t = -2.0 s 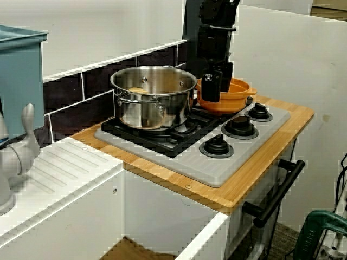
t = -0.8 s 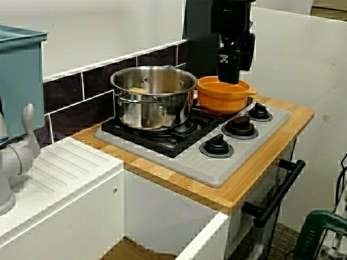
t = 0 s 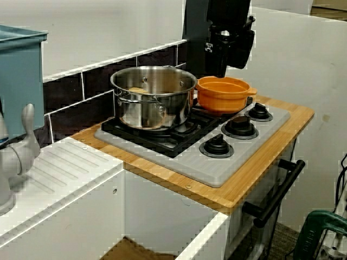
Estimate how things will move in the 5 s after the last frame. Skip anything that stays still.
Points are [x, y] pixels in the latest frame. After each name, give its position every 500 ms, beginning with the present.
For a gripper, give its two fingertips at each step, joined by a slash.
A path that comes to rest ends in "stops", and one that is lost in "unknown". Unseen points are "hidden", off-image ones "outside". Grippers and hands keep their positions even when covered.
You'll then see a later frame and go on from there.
orange plastic pot: [224, 95] [224, 95] [224, 95] [224, 95] [224, 95] [224, 95] [224, 94] [224, 91] [222, 74] [219, 70] [216, 74]
black robot gripper: [215, 76]/[236, 68] [225, 81]/[239, 73] [236, 85]/[243, 79] [235, 89]/[240, 84] [228, 94]/[233, 87] [223, 98]/[228, 92] [220, 102]/[224, 97] [218, 102]/[221, 98] [216, 86]/[219, 82] [213, 82]/[216, 78] [210, 86]/[213, 82]

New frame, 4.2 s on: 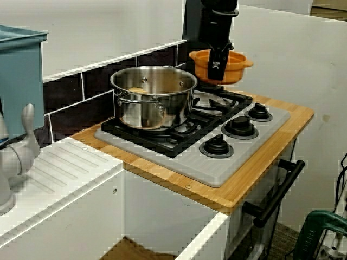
orange plastic pot: [221, 67] [218, 72] [215, 76] [213, 81] [206, 82] [201, 81] stops
black robot gripper: [215, 79]/[218, 75] [212, 83]/[215, 80] [209, 88]/[212, 84] [206, 92]/[209, 88] [200, 92]/[203, 88] [193, 92]/[198, 87] [193, 97]/[200, 88] [195, 91]/[203, 81] [198, 79]/[208, 68] [200, 68]/[211, 57] [192, 61]/[206, 51]

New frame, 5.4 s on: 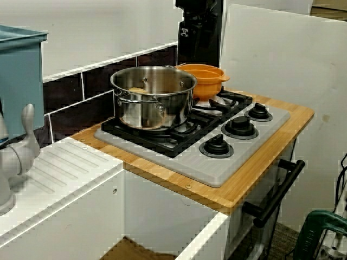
black robot gripper: [186, 55]/[202, 47] [173, 72]/[191, 64] [159, 90]/[179, 80] [150, 99]/[171, 89] [144, 102]/[164, 92] [147, 105]/[166, 94] [155, 106]/[173, 95] [158, 108]/[176, 97] [161, 109]/[179, 98] stops

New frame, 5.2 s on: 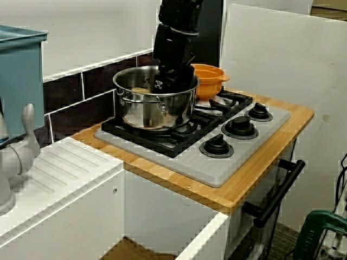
black robot gripper: [160, 108]/[178, 97] [158, 110]/[176, 98] [156, 112]/[173, 100] [156, 111]/[171, 101] [158, 110]/[169, 102] [159, 109]/[168, 103] [158, 112]/[171, 103] [157, 114]/[173, 103] [154, 114]/[171, 103] [151, 114]/[170, 103] [151, 114]/[168, 104]

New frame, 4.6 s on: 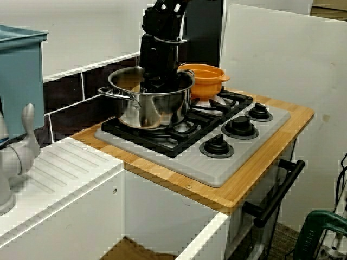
toy chicken drumstick: [150, 99] [149, 98] [149, 97] [149, 96] [148, 96] [147, 96] [147, 86] [148, 75] [152, 65] [157, 79] [160, 97]
black robot gripper: [150, 114]/[169, 103] [151, 114]/[168, 105] [151, 114]/[167, 106] [152, 114]/[166, 107] [154, 114]/[165, 108] [156, 113]/[163, 109] [158, 106]/[165, 102] [160, 98]/[167, 93] [163, 87]/[172, 82] [166, 78]/[174, 74] [167, 73]/[174, 69]

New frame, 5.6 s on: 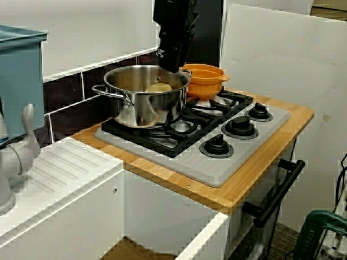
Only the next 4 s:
black robot gripper: [169, 71]/[176, 67] [164, 75]/[182, 64] [161, 74]/[184, 64] [159, 72]/[186, 65] [154, 73]/[184, 68] [147, 77]/[178, 73] [142, 81]/[173, 76] [138, 85]/[169, 80] [140, 88]/[172, 83]

